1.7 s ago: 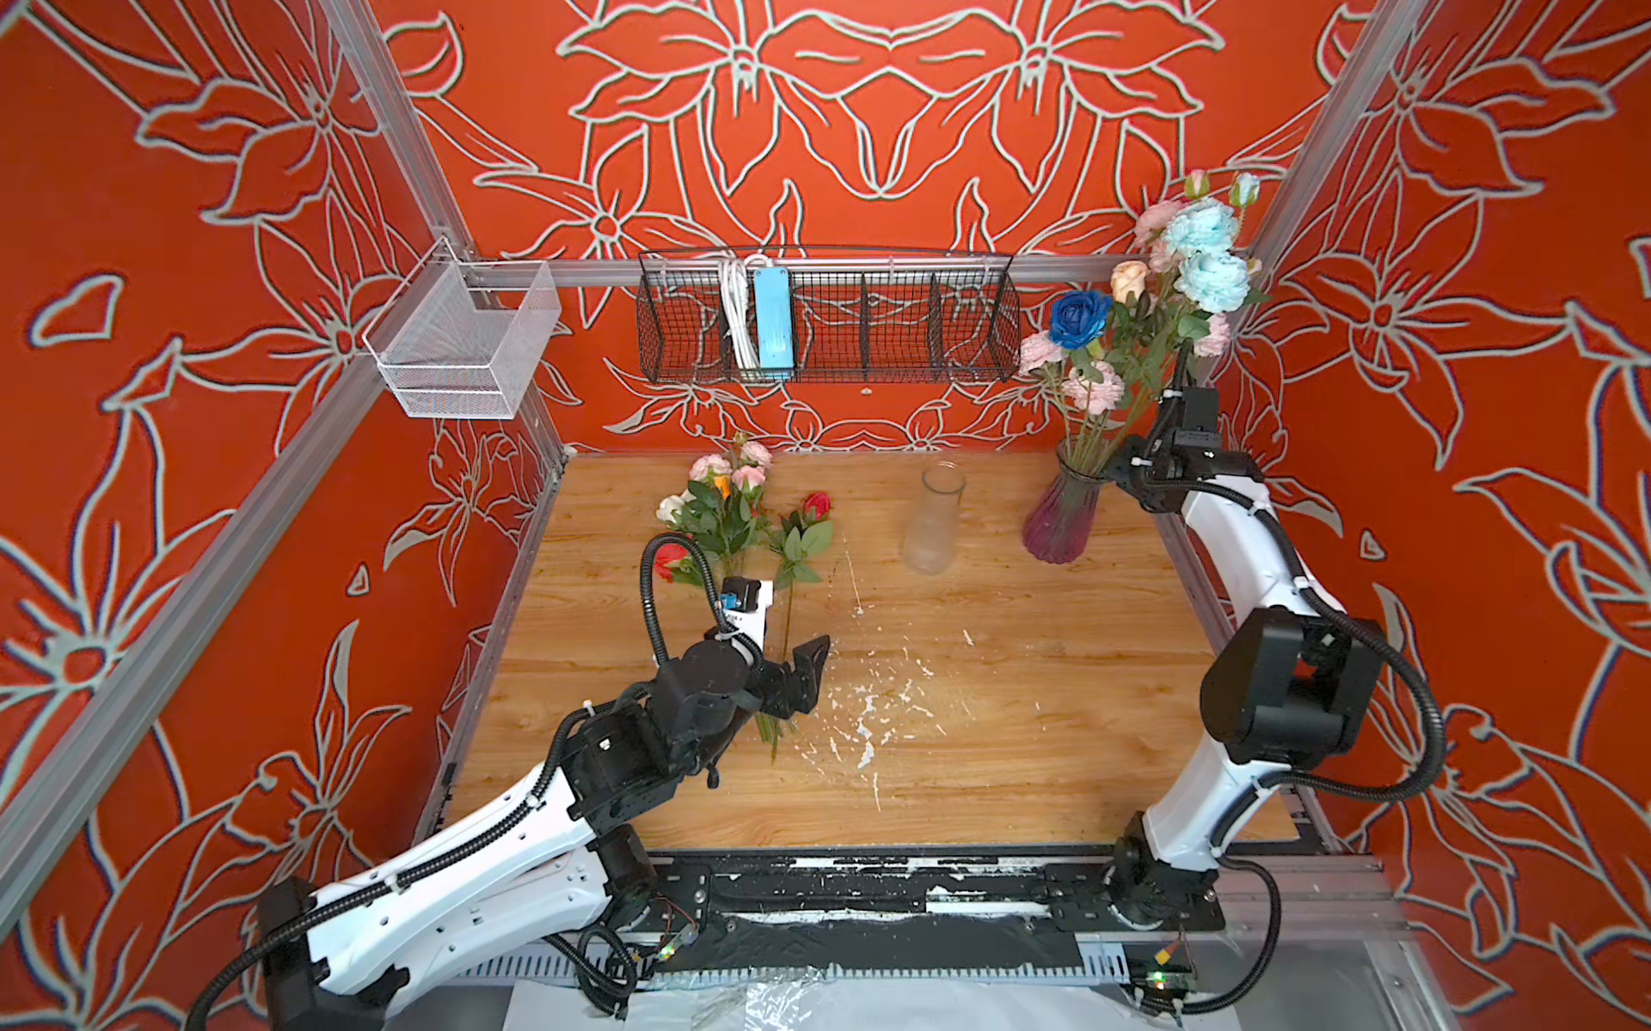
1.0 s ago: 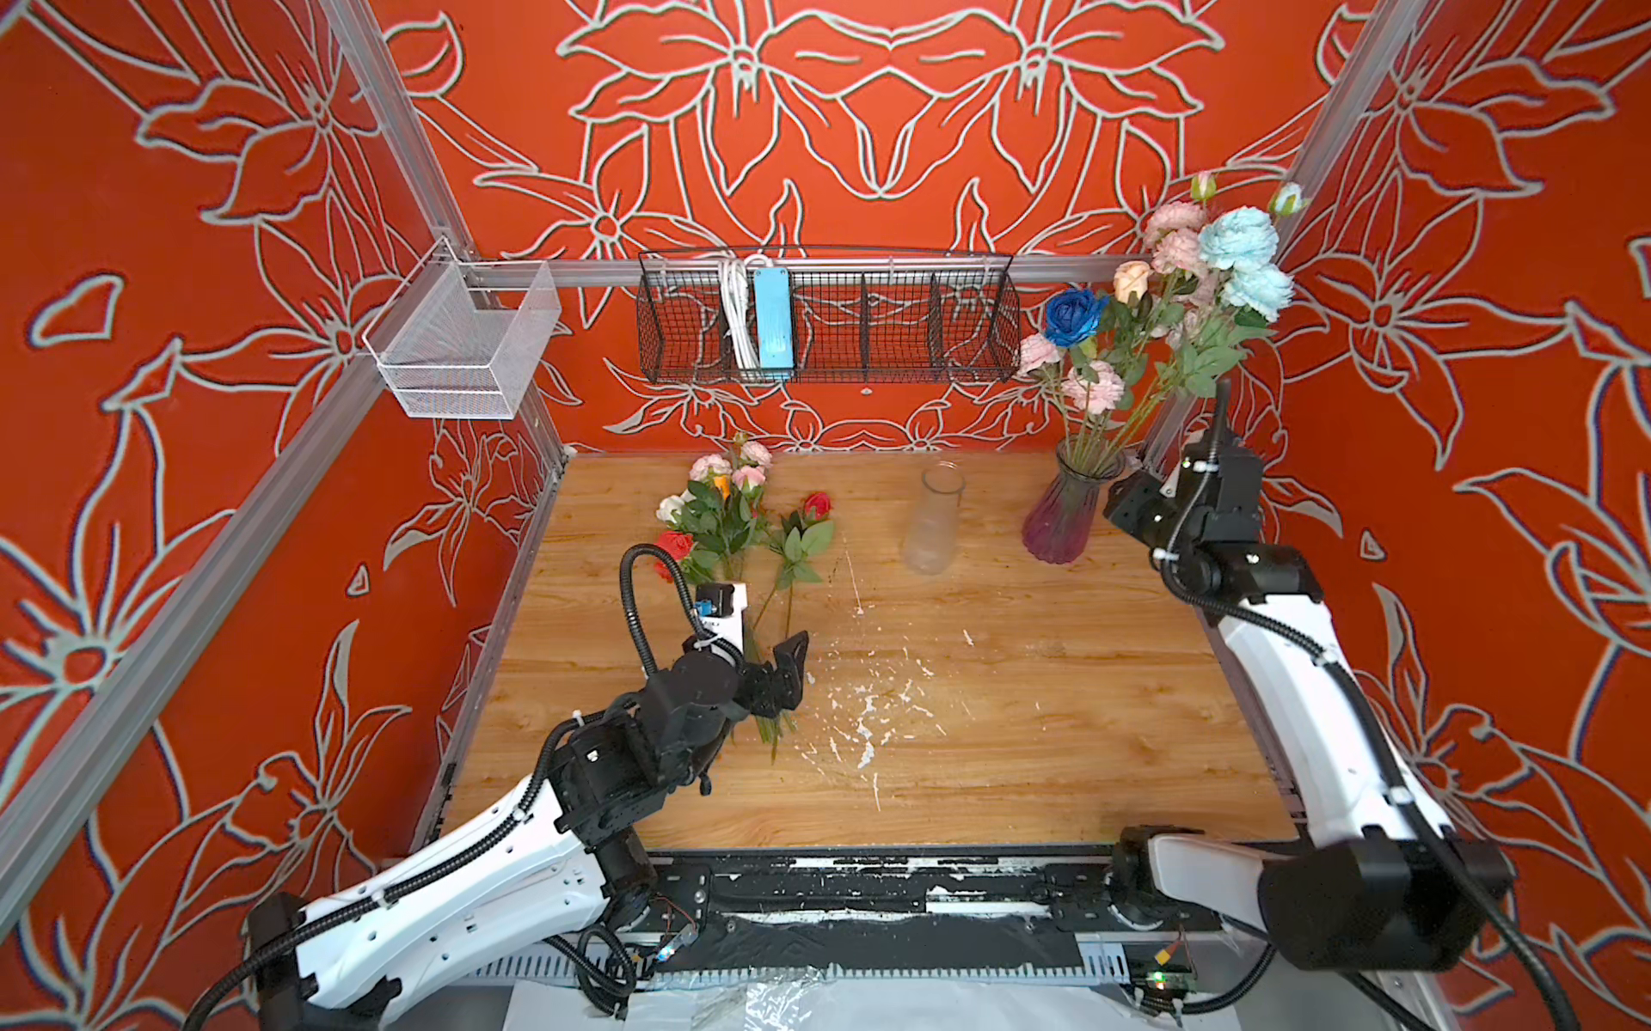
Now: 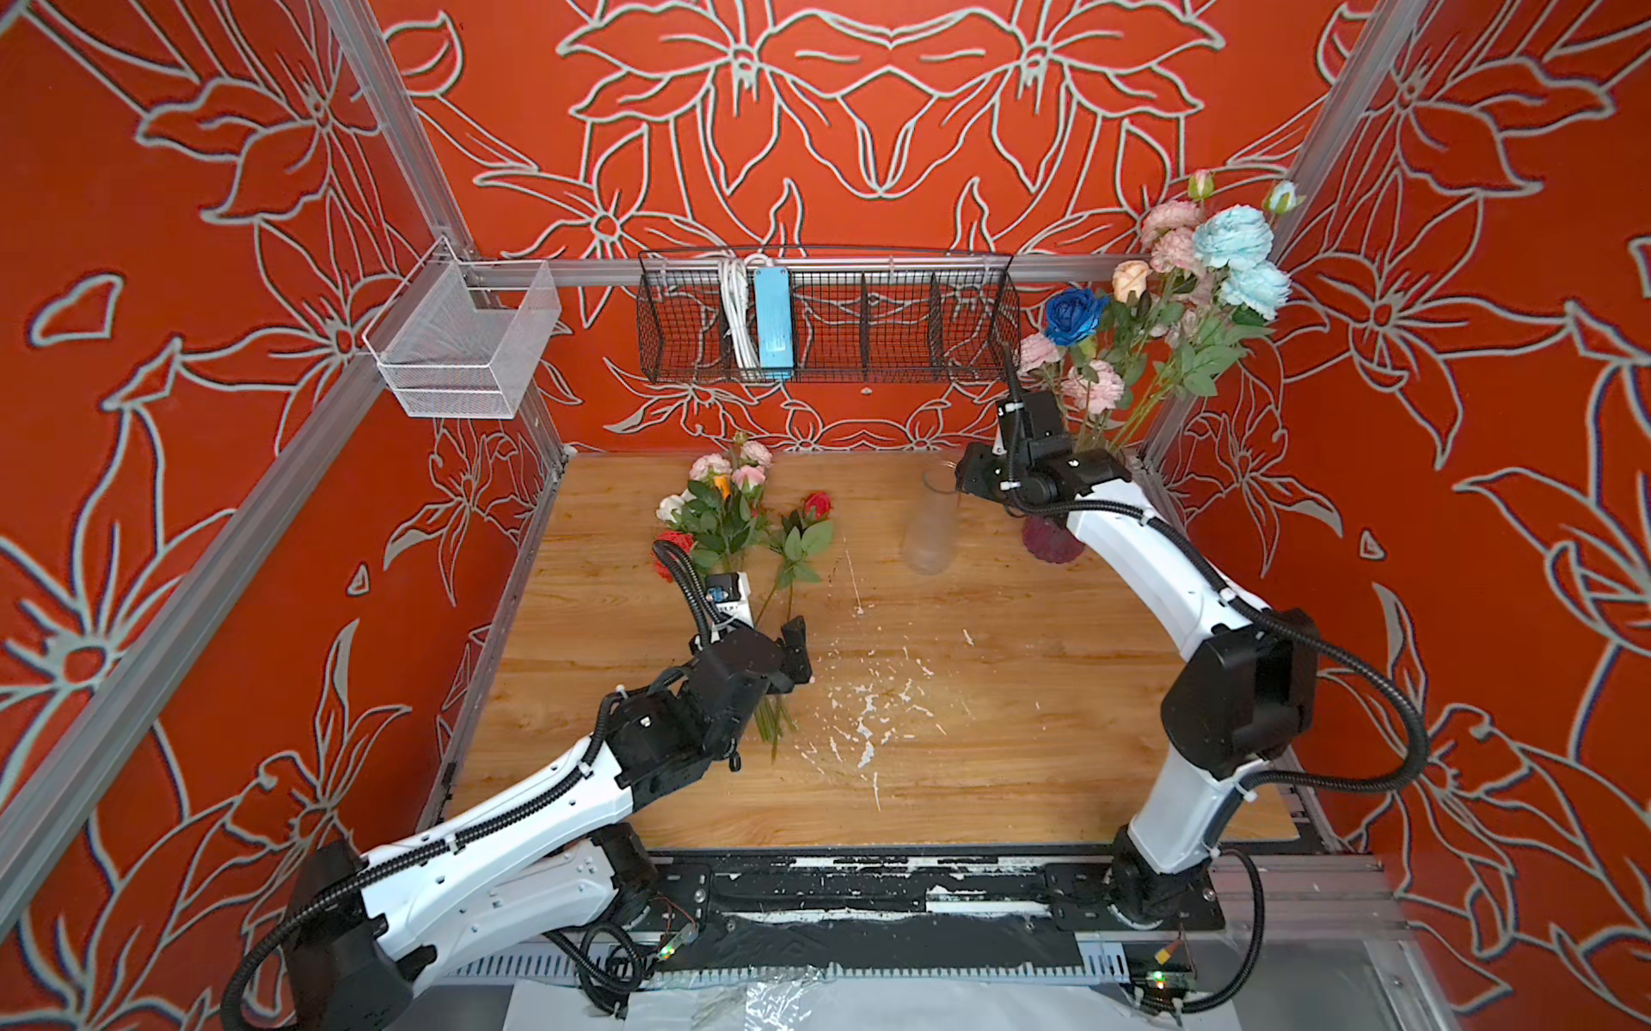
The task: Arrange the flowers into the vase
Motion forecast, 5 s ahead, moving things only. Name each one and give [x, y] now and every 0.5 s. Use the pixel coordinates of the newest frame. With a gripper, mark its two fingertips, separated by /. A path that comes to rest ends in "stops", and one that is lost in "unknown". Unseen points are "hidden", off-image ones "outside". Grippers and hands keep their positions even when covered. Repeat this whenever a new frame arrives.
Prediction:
clear glass vase: [931, 515] [931, 515] [927, 512] [921, 507] [914, 523] [895, 584] [882, 612] stops
robot's left gripper: [739, 626]/[801, 621] [733, 622]/[795, 616] [736, 622]/[797, 616] [735, 621]/[797, 615] [721, 615]/[784, 609] [706, 621]/[773, 618] [709, 644]/[774, 641] [728, 642]/[790, 642] [723, 618]/[775, 614] [757, 606]/[779, 608] [767, 613]/[770, 613]
robot's right gripper: [958, 468]/[988, 477] [951, 463]/[977, 470] [949, 474]/[967, 479] [954, 484]/[959, 485] [956, 503]/[961, 504] [926, 566]/[932, 565] [904, 589]/[910, 587] [896, 576]/[910, 571] [899, 555]/[926, 547] [1012, 606]/[1044, 600] [1029, 639]/[1059, 635]

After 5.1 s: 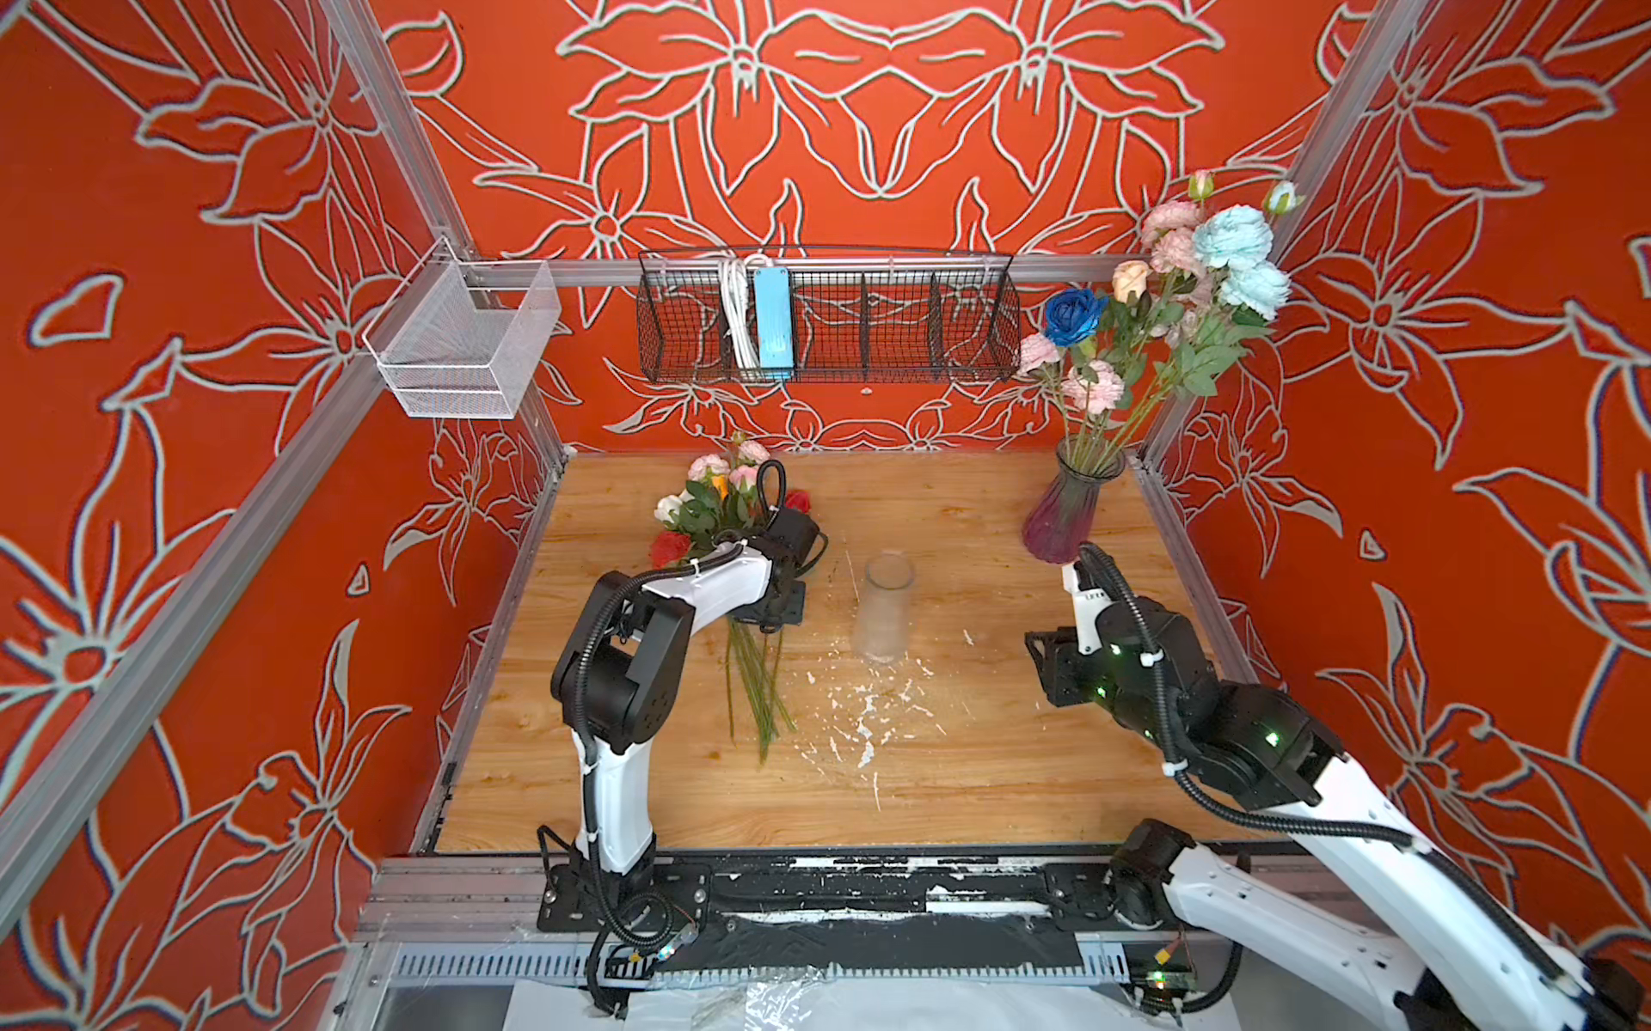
red rose: [787, 585] [779, 534] [815, 443] [911, 326] [939, 367] [921, 464] stops
red rose: [717, 603] [717, 603] [717, 603] [717, 603] [717, 603] [717, 603] [717, 603] [729, 603] [757, 603] [763, 541] [771, 430]
robot's left gripper: [768, 614]/[770, 614] [769, 572]/[771, 572] [813, 527]/[815, 528] [906, 416]/[908, 417] [916, 439]/[918, 440] [893, 509]/[906, 515] [849, 515]/[874, 525] [757, 614]/[788, 611] [782, 622]/[794, 622] [804, 570]/[806, 570] [802, 518]/[804, 519]
robot's right gripper: [1028, 637]/[1057, 634] [1014, 638]/[1042, 635] [958, 658]/[995, 645] [963, 649]/[1001, 636] [978, 653]/[1018, 641] [968, 659]/[1009, 649] [967, 662]/[1008, 652] [960, 665]/[998, 658] [966, 667]/[1003, 661] stops

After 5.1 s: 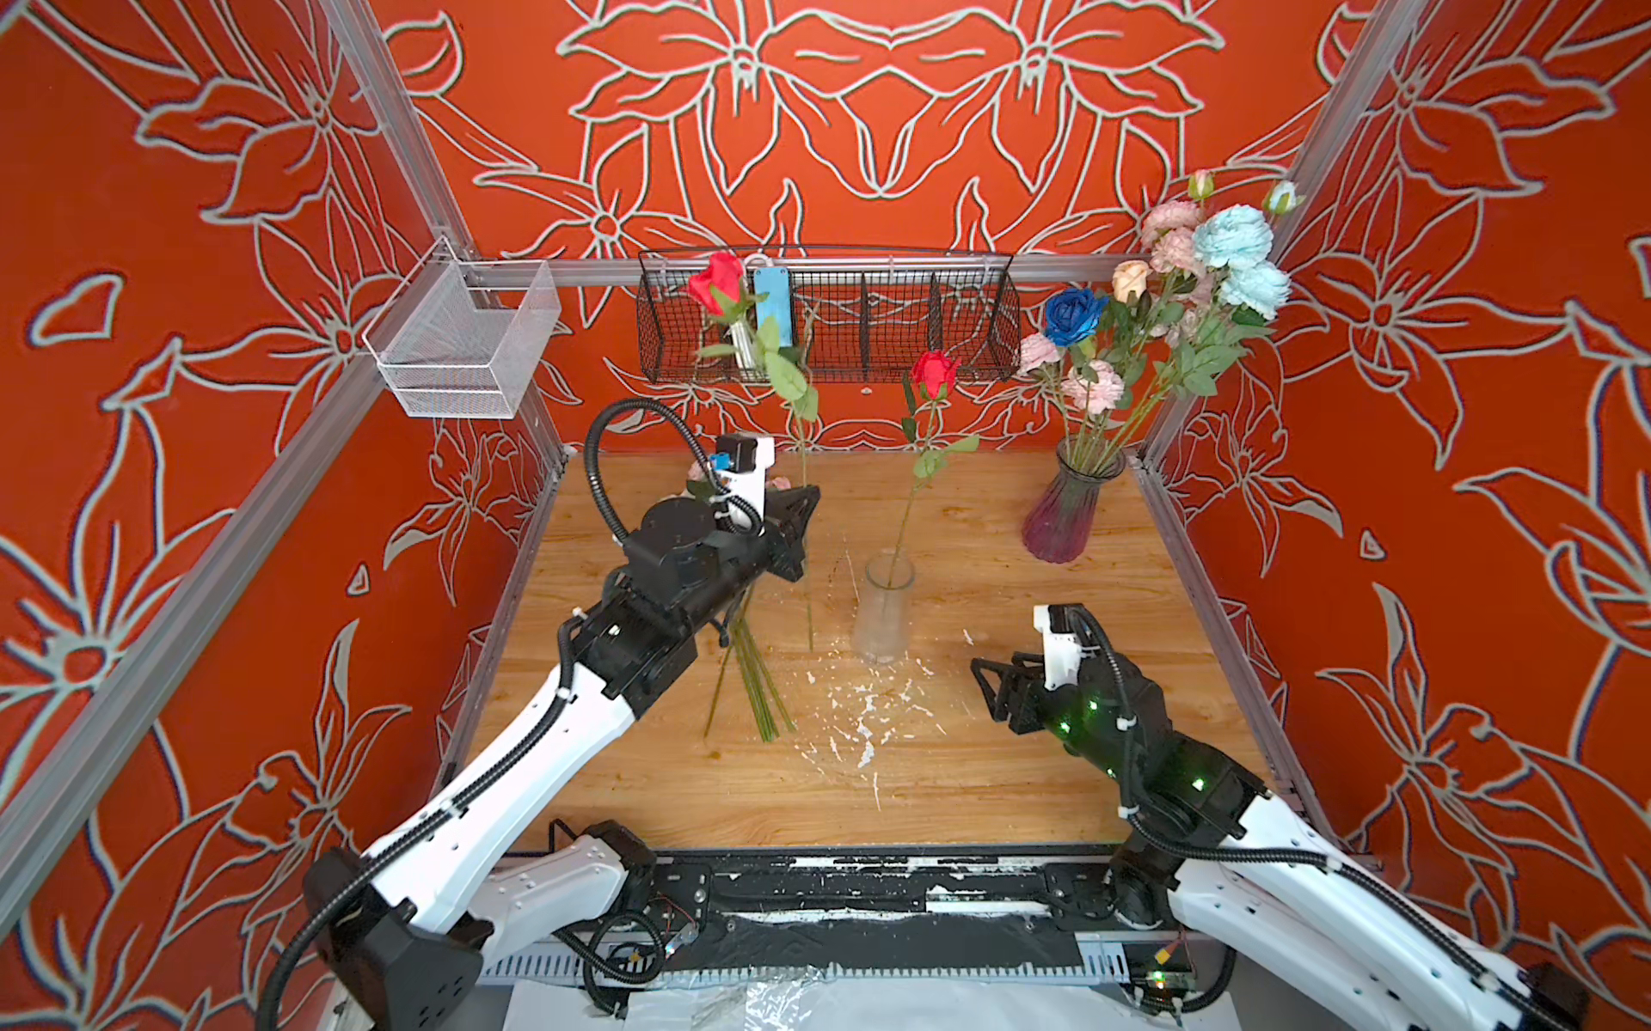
red rose: [774, 407] [854, 289] [893, 412] [884, 448] [872, 468] stops
white rose: [735, 572] [735, 572] [735, 572] [735, 572] [735, 572] [735, 572] [735, 572] [735, 572] [737, 578] [741, 593] [742, 608]
robot's left gripper: [815, 493]/[817, 494] [896, 391]/[899, 392] [918, 492]/[920, 493] [891, 530]/[906, 538] [855, 518]/[890, 536] [742, 565]/[786, 566] [725, 595]/[740, 588] [738, 597]/[740, 596] [747, 585]/[752, 583] [741, 608]/[750, 605] [739, 617]/[760, 610]

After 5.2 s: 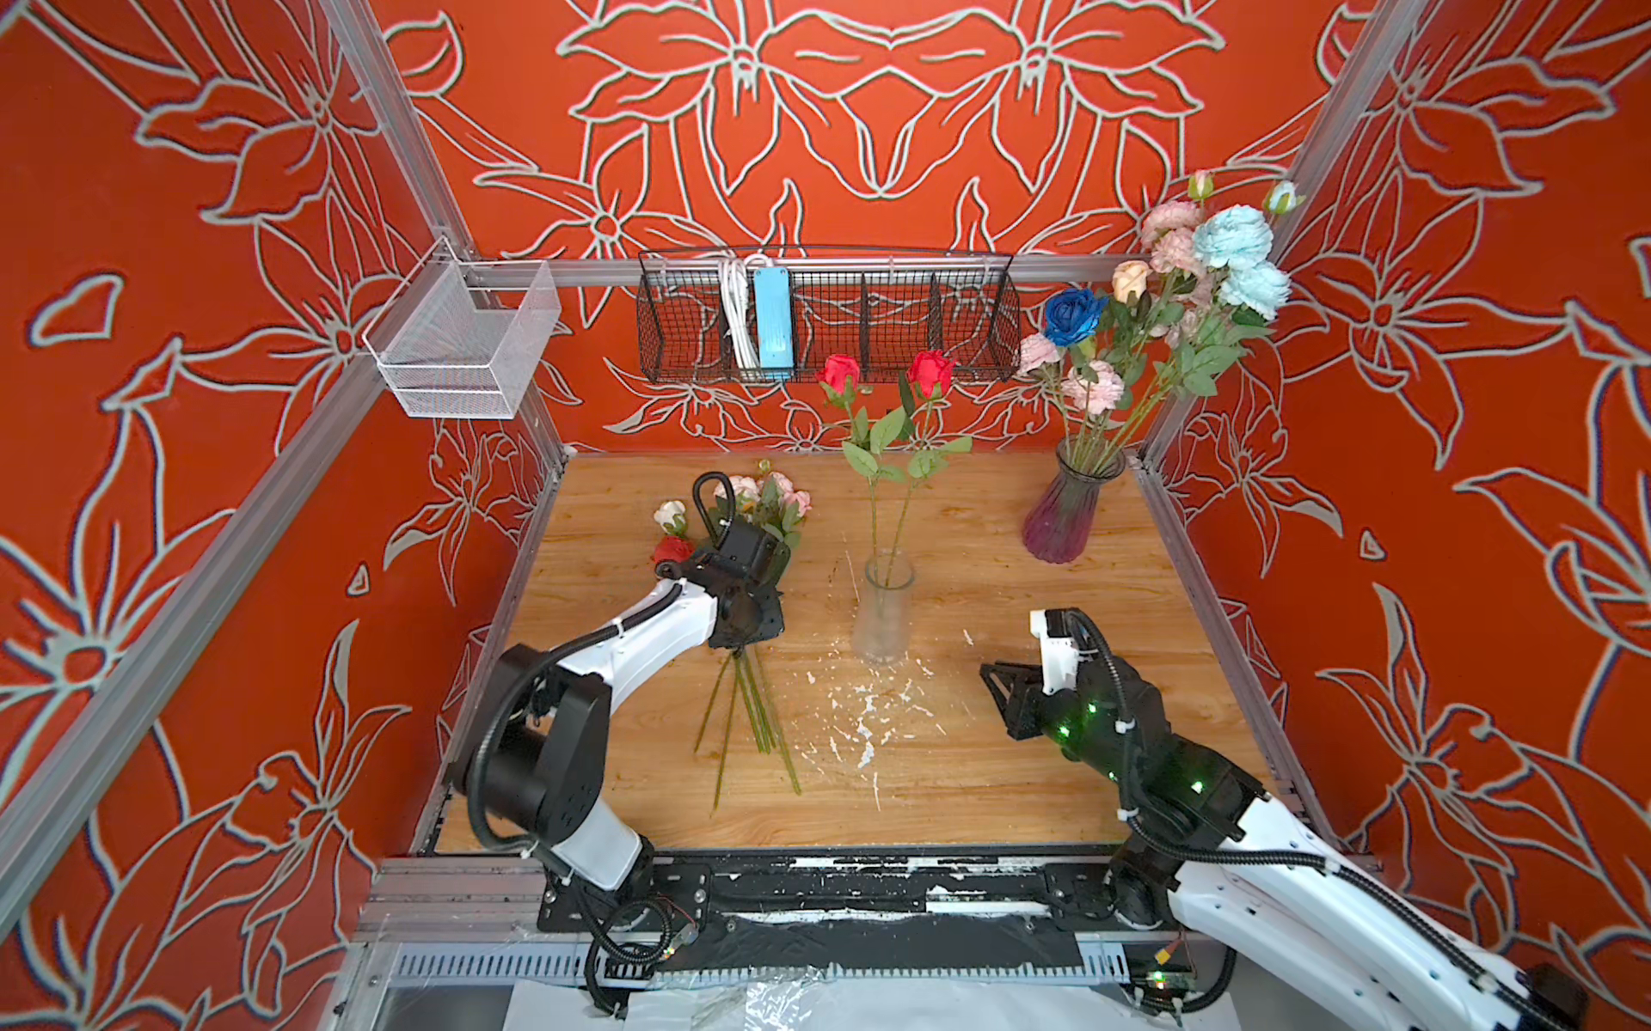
pale pink peony stem: [756, 577] [744, 562] [732, 548] [764, 503] [879, 430] [1032, 420] [1041, 419] [1035, 415] [1040, 402] [1040, 353] [1032, 248]
robot's left gripper: [748, 628]/[768, 623] [761, 632]/[763, 632] [746, 590]/[748, 589] [720, 648]/[722, 647] [860, 598]/[862, 599] [957, 595]/[959, 597] [963, 595]/[965, 597] [956, 593]/[958, 595] [868, 576]/[913, 611] [699, 625]/[756, 617] [688, 646]/[738, 627]
robot's right gripper: [983, 668]/[995, 667] [985, 672]/[998, 670] [987, 663]/[1001, 661] [952, 641]/[976, 631] [920, 596]/[936, 572] [937, 578]/[952, 558] [948, 558]/[954, 552] [933, 555]/[935, 554] [942, 543]/[944, 542] [935, 498]/[938, 497] [953, 383]/[956, 382]

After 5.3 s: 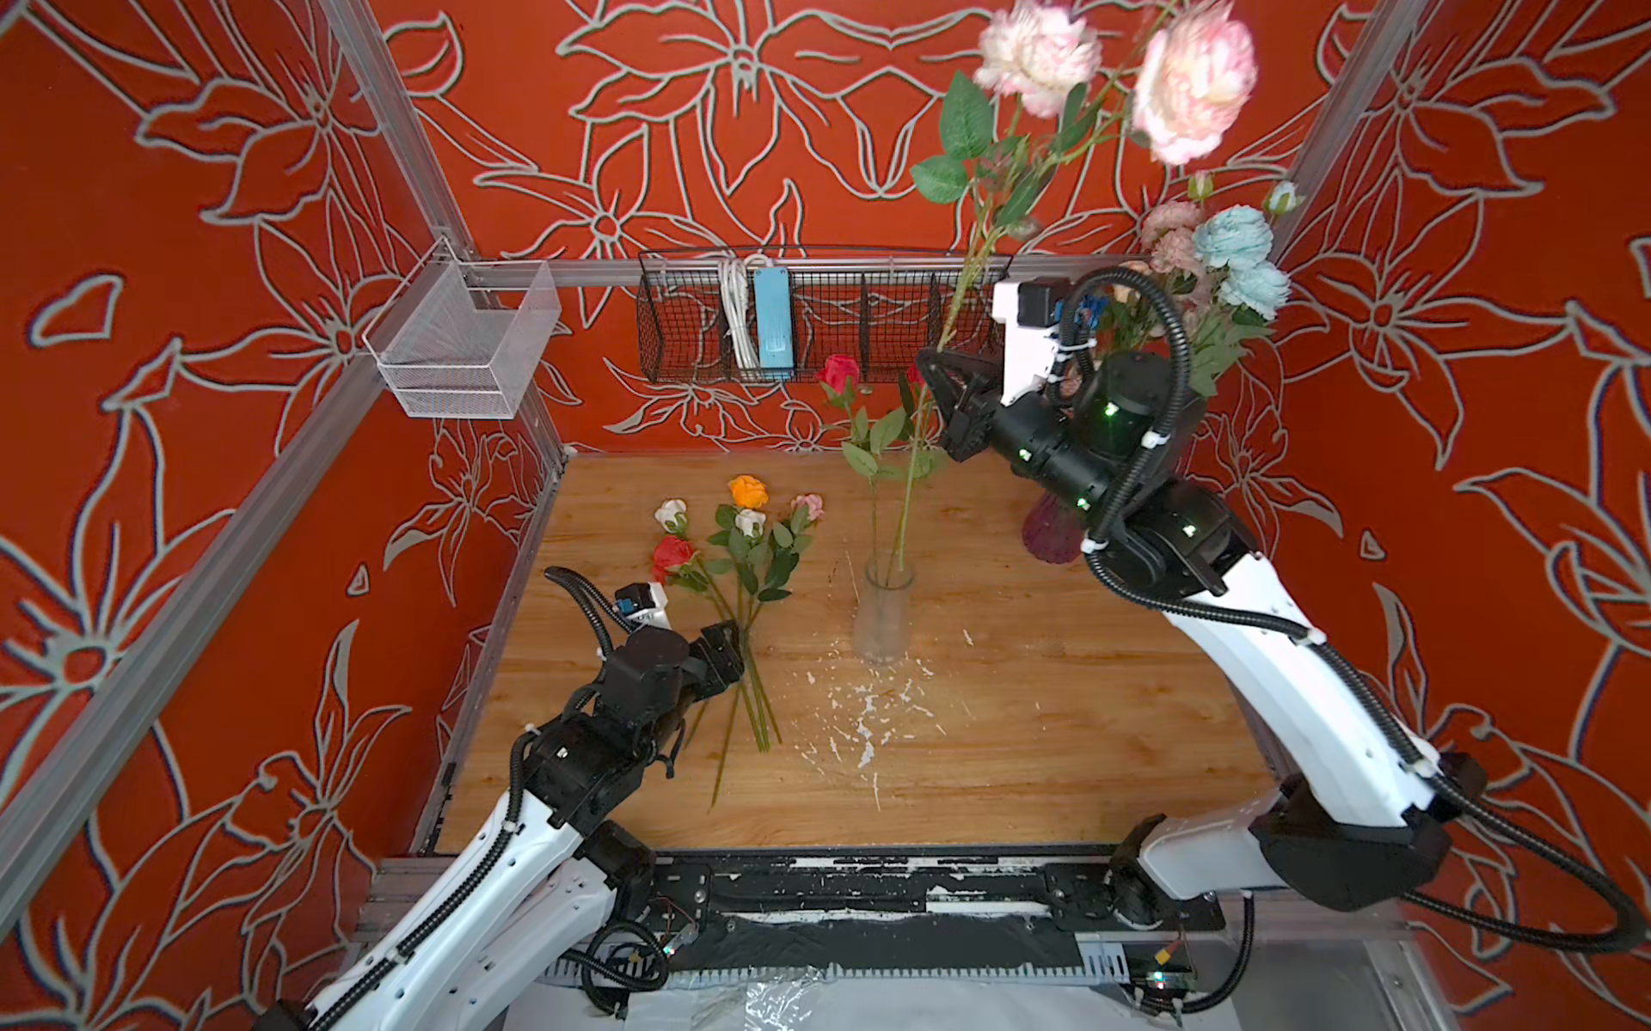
pale pink peony stem: [1027, 186] [988, 252] [963, 294] [951, 337] [958, 424] [952, 418] [967, 422] stops
white rose: [743, 613] [743, 613] [743, 613] [743, 613] [743, 613] [743, 613] [743, 613] [743, 613] [749, 616] [753, 587] [797, 491]
robot's left gripper: [685, 645]/[734, 625] [695, 641]/[744, 623] [705, 626]/[754, 608] [708, 620]/[757, 603] [710, 620]/[758, 602] [711, 632]/[760, 615] [743, 622]/[763, 617] [748, 613]/[762, 611] [750, 619]/[755, 619] [760, 584]/[763, 583] [760, 568]/[762, 568]
robot's right gripper: [921, 356]/[924, 354] [895, 418]/[899, 417] [920, 360]/[924, 359] [889, 454]/[892, 453] [901, 492]/[915, 487] [920, 509]/[941, 500] [983, 585]/[1003, 581] [991, 613]/[1011, 610] [991, 619]/[1011, 617] [1003, 619]/[1023, 617] [1010, 621]/[1030, 619]

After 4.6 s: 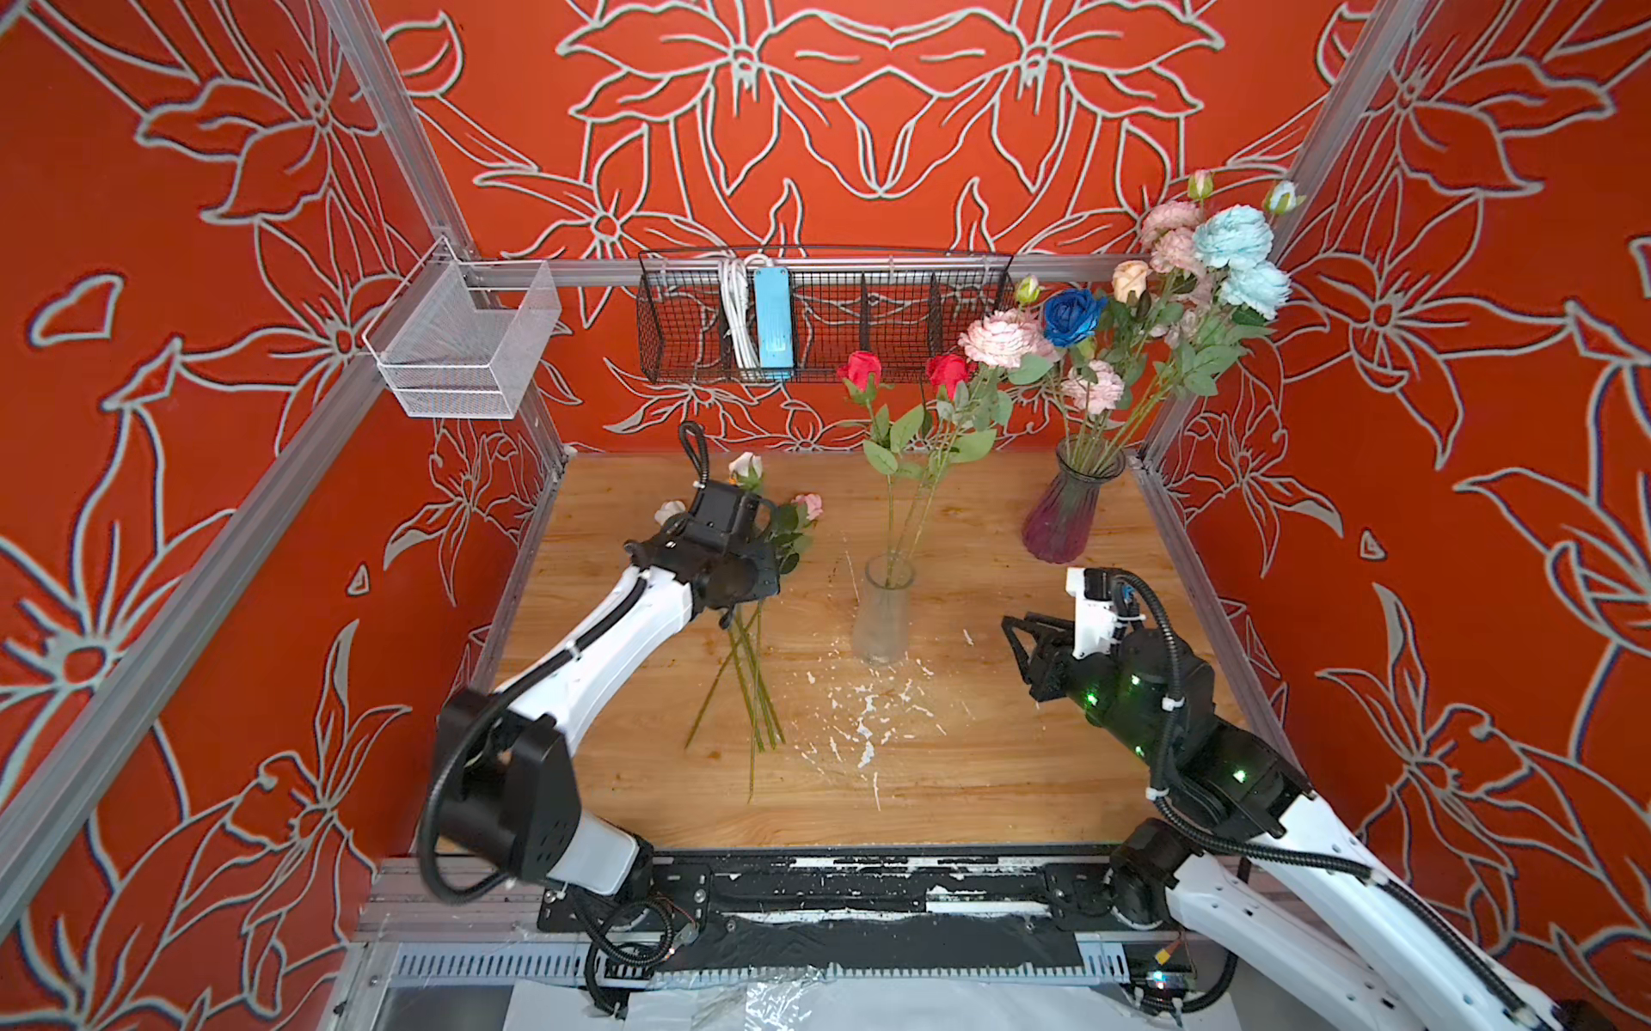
white rose: [753, 580] [808, 469] [863, 359] [906, 365] [884, 307] [902, 390] [898, 429] [886, 446] [877, 459] stops
robot's left gripper: [760, 578]/[763, 578] [766, 537]/[768, 538] [876, 349]/[879, 350] [903, 417]/[905, 418] [882, 358]/[885, 359] [900, 440]/[902, 441] [877, 477]/[916, 495] [780, 529]/[835, 546] [698, 612]/[745, 603] [757, 576]/[791, 573] [747, 587]/[777, 583]
robot's right gripper: [1005, 621]/[1025, 618] [1010, 622]/[1030, 620] [1014, 619]/[1035, 618] [1018, 622]/[1038, 621] [1017, 623]/[1037, 622] [1021, 626]/[1041, 624] [1015, 627]/[1038, 626] [1008, 630]/[1034, 628] [992, 634]/[1016, 633] [982, 645]/[1006, 644] [982, 648]/[1005, 646]

